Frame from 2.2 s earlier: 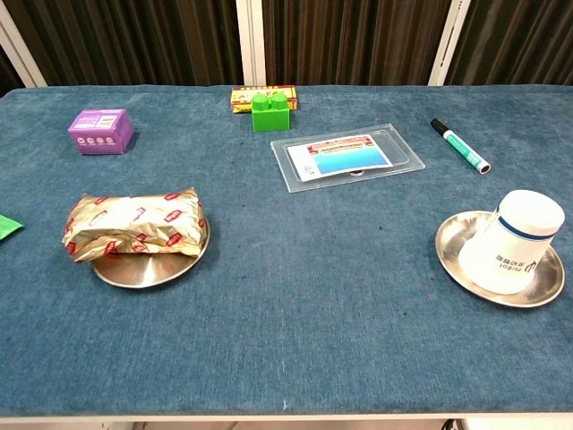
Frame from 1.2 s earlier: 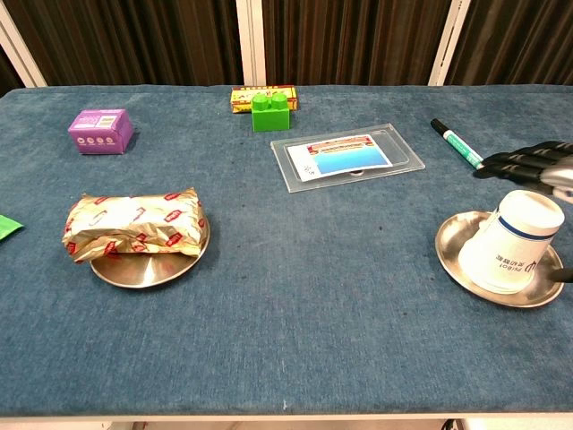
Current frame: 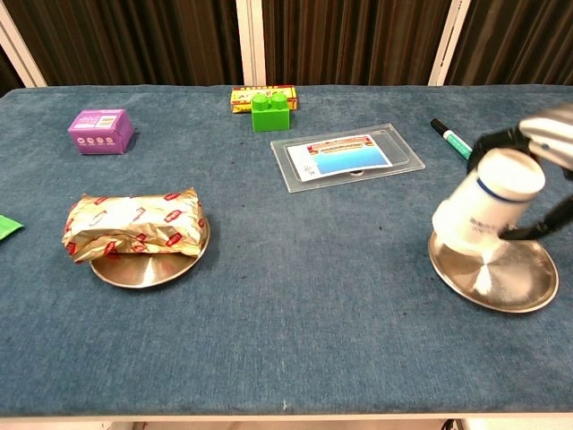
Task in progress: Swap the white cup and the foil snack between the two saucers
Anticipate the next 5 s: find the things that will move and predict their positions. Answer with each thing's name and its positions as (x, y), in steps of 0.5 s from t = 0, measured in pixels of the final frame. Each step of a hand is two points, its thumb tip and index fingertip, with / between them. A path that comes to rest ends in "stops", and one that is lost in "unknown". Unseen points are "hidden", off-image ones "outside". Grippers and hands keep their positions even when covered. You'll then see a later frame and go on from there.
white paper cup with blue stripe: (486, 202) (373, 162) (314, 188) stops
gold foil snack pack: (134, 225) (134, 225) (134, 225) (134, 225) (134, 225) (135, 223) (142, 202) (291, 260) (303, 262) stops
left robot hand: outside outside outside outside (66, 281)/(108, 180) (156, 246)/(175, 178) (170, 206)/(171, 163) (315, 266)/(324, 213) (343, 305)/(388, 184) (332, 196)/(354, 84) (304, 198)/(316, 120)
right robot hand: (500, 235)/(469, 168) (387, 191)/(363, 119) (340, 211)/(309, 135) (380, 197)/(334, 95) outside outside outside outside outside outside outside

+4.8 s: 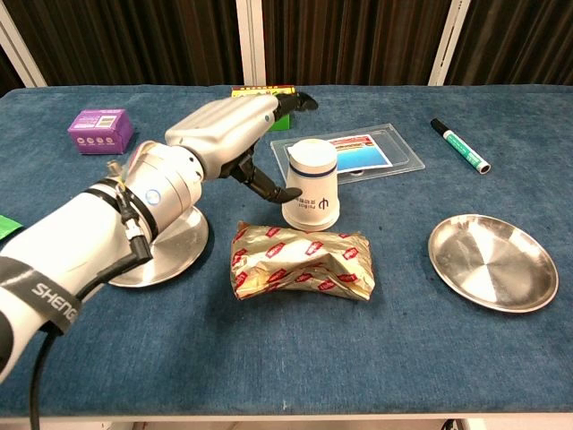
white paper cup with blue stripe: (311, 186) (312, 186) (310, 187) (280, 145) (135, 179) (142, 207) stops
gold foil snack pack: (303, 262) (303, 262) (303, 262) (303, 262) (303, 262) (303, 262) (303, 262) (303, 262) (312, 252) (374, 232) (497, 217)
left robot hand: (300, 192)/(315, 106) (311, 208)/(318, 141) (320, 199)/(317, 143) (289, 159)/(283, 92) (141, 193)/(141, 130) (132, 227)/(149, 149) (110, 240)/(147, 135) outside outside outside outside
right robot hand: outside outside outside outside outside outside outside (422, 288)/(356, 176) (333, 290)/(291, 201) (378, 261)/(362, 195) (495, 245)/(482, 177)

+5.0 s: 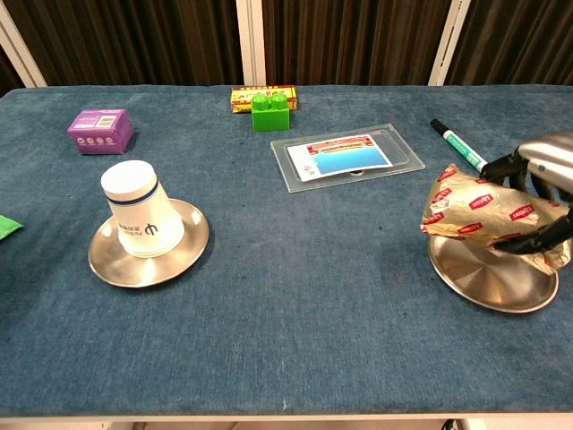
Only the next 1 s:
gold foil snack pack: (497, 217) (490, 236) (490, 236)
right robot hand: (495, 245)/(482, 177) (517, 280)/(454, 171) outside

